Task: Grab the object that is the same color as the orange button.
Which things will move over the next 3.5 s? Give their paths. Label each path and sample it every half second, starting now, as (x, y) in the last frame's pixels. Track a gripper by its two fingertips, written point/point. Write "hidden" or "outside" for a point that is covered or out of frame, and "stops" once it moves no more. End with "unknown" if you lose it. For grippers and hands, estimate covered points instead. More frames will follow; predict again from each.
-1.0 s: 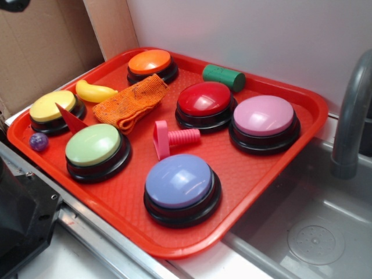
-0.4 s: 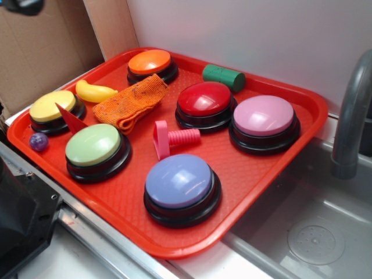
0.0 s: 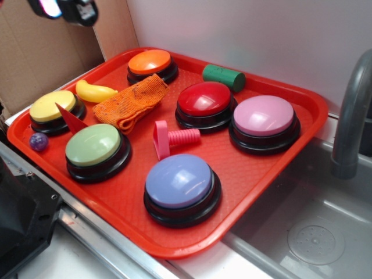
orange cloth: (131, 103) (131, 103) (134, 106) (134, 107) (132, 106) (128, 98) (121, 67) (116, 38)
robot's right gripper: (53, 11)/(83, 17) (87, 61)/(113, 69) (115, 102)/(140, 110) (119, 108)/(140, 116) (119, 108)/(133, 113) (115, 100)/(123, 103) (105, 60)/(113, 63) (94, 11)/(104, 12)

